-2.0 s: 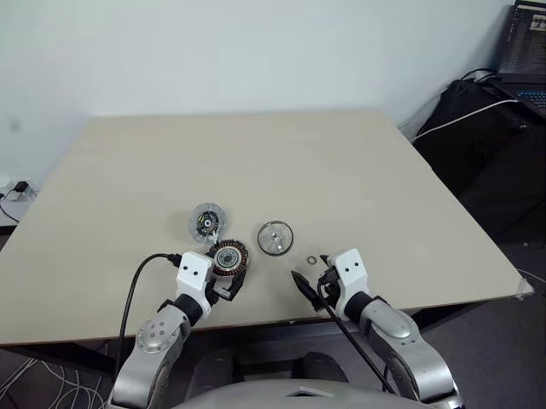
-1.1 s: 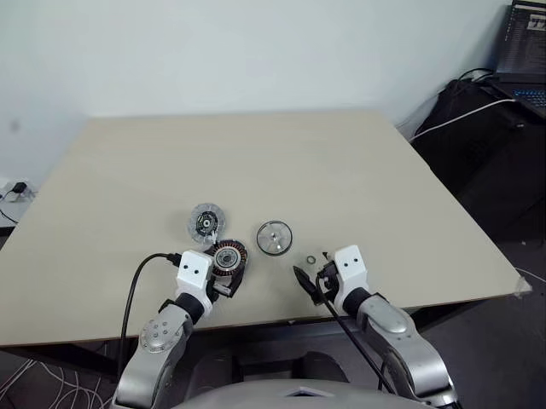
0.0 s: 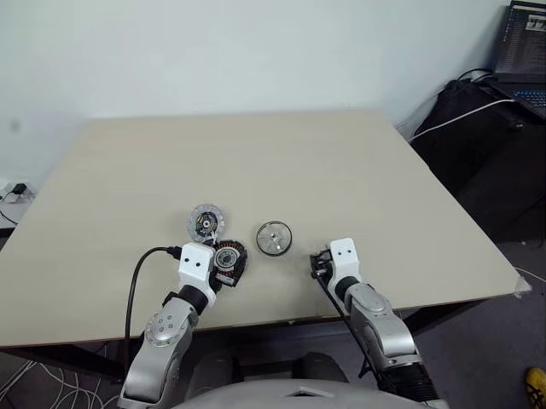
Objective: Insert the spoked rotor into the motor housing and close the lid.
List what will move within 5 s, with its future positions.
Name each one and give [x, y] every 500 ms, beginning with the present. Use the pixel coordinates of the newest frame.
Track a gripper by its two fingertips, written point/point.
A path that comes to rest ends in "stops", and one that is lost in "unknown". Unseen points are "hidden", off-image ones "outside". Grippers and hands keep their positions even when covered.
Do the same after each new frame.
left gripper: [217, 241]/[247, 251] [204, 232]/[239, 243] [195, 243]/[229, 251] [199, 253]/[224, 260] [202, 262]/[217, 266] [206, 270]/[211, 272] [209, 269]/[213, 270] [212, 267]/[216, 268] stops
right gripper: [311, 256]/[316, 254] [297, 256]/[305, 251] [261, 247]/[267, 243] [246, 250]/[251, 245] [232, 254]/[237, 250] [218, 258]/[223, 254] [219, 258]/[223, 253] [221, 257]/[225, 253] [221, 259]/[226, 254] stops

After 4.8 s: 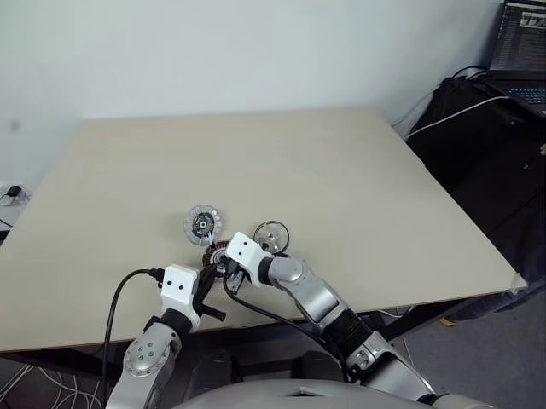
right gripper: [220, 261]/[224, 256] [218, 264]/[224, 259] [217, 261]/[222, 256] [216, 258]/[221, 253] [213, 251]/[218, 246] [216, 254]/[221, 249] [215, 252]/[220, 248] [210, 246]/[215, 242] [215, 254]/[220, 250] [226, 234]/[231, 230] [261, 222]/[273, 217]

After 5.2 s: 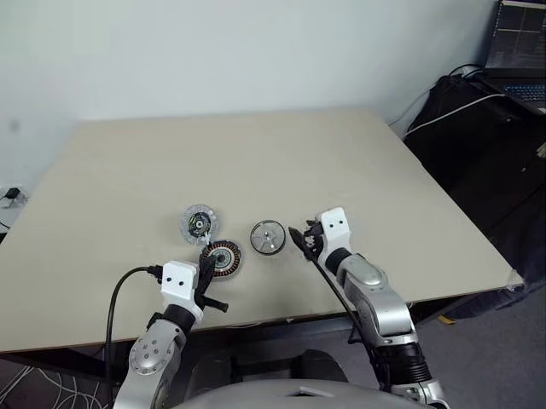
spoked rotor: [268, 238] [268, 238] [268, 238] [264, 232] [262, 231] [228, 247] [217, 258] stops
left gripper: [211, 255]/[215, 256] [214, 251]/[218, 252] [215, 251]/[219, 253] [212, 263]/[217, 265] [210, 266]/[214, 268] [207, 274]/[212, 276] [198, 276]/[202, 278] [199, 276]/[203, 277] [200, 278]/[204, 279] stops
right gripper: [288, 228]/[307, 221] [285, 245]/[288, 239] [275, 244]/[278, 239] [268, 245]/[270, 241] [267, 245]/[270, 239] [236, 258]/[239, 254] [227, 268]/[229, 263] [227, 265]/[230, 261] [223, 262]/[228, 257] [228, 250]/[246, 246] [224, 243]/[232, 238]

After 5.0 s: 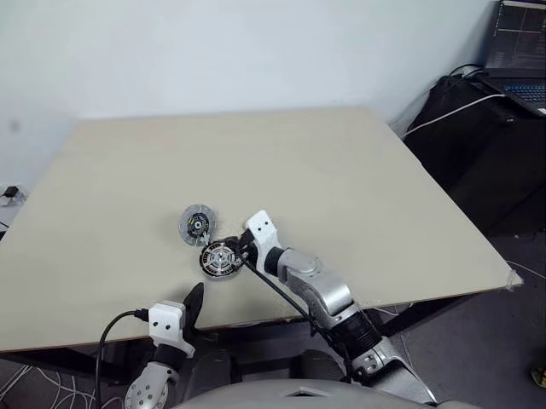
spoked rotor: [220, 258] [219, 258] [219, 258] [219, 258] [219, 258] [220, 257] [230, 254] [250, 248] [267, 249] [285, 251] [276, 254]
motor housing with copper coils: [221, 259] [219, 260] [219, 260] [219, 260] [219, 260] [220, 259] [230, 256] [250, 250] [267, 252] [283, 254] [276, 256]
grey lid with circuit board: [197, 225] [197, 225] [197, 225] [197, 225] [197, 225] [199, 223] [214, 216] [241, 205] [271, 212] [300, 219] [297, 225]
left gripper: [200, 282]/[204, 284] [199, 283]/[203, 285] [200, 282]/[204, 284] [202, 282]/[206, 284] [203, 284]/[207, 285] [204, 283]/[208, 285] [206, 282]/[210, 284] [209, 281]/[213, 283] [209, 279]/[213, 281] [208, 277]/[213, 279] [209, 273]/[213, 274]
right gripper: [224, 243]/[232, 238] [217, 256]/[222, 252] [225, 256]/[229, 249] [226, 260]/[229, 252] [226, 262]/[229, 254] [230, 269]/[233, 250] [241, 274]/[244, 240] [259, 269]/[264, 233] [267, 268]/[280, 237] [275, 267]/[295, 240] [262, 267]/[282, 240]

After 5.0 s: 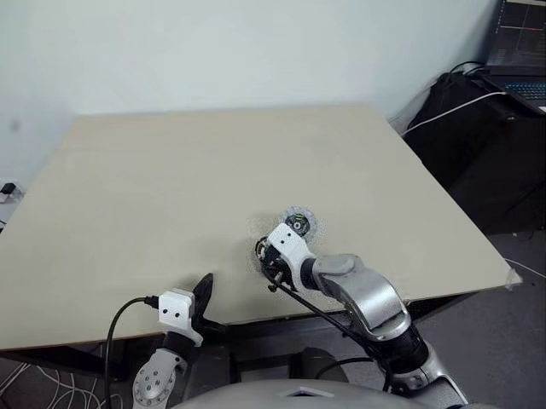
spoked rotor: [276, 254] [268, 256] [267, 256] [267, 256] [269, 256] [268, 256] [267, 266] [271, 254] [268, 259] [258, 262] [253, 262]
motor housing with copper coils: [276, 256] [268, 258] [267, 258] [267, 258] [269, 258] [268, 258] [263, 270] [266, 257] [265, 262] [258, 263] [253, 264]
grey lid with circuit board: [297, 225] [293, 224] [292, 224] [294, 225] [295, 225] [290, 222] [290, 242] [306, 248] [306, 252] [299, 248] [296, 251]
right gripper: [262, 267]/[282, 240] [245, 261]/[265, 239] [263, 270]/[270, 249] [269, 265]/[273, 258] [272, 269]/[277, 260] [277, 275]/[282, 244] [271, 286]/[277, 251] [265, 273]/[277, 241] [261, 276]/[275, 244] [252, 279]/[265, 246] [229, 256]/[247, 228]

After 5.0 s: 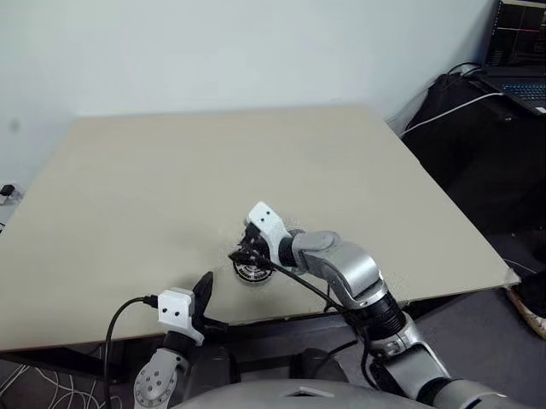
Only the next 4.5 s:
grey lid with circuit board: [296, 251] [298, 252] [293, 252] [290, 251] [267, 256] [256, 261] stops
left gripper: [209, 271]/[213, 273] [209, 269]/[213, 271] [215, 272]/[219, 273] [221, 273]/[225, 275] [219, 273]/[223, 275] [218, 271]/[222, 273] [217, 271]/[221, 273] [216, 272]/[220, 273] [214, 273]/[218, 274] [211, 274]/[215, 276]
right gripper: [229, 256]/[247, 228] [284, 210]/[288, 190] [301, 238]/[308, 225] [302, 260]/[306, 253] [268, 256]/[273, 251] [254, 258]/[259, 254] [249, 261]/[258, 248] [243, 270]/[258, 243] [243, 271]/[259, 244] [244, 267]/[259, 243]

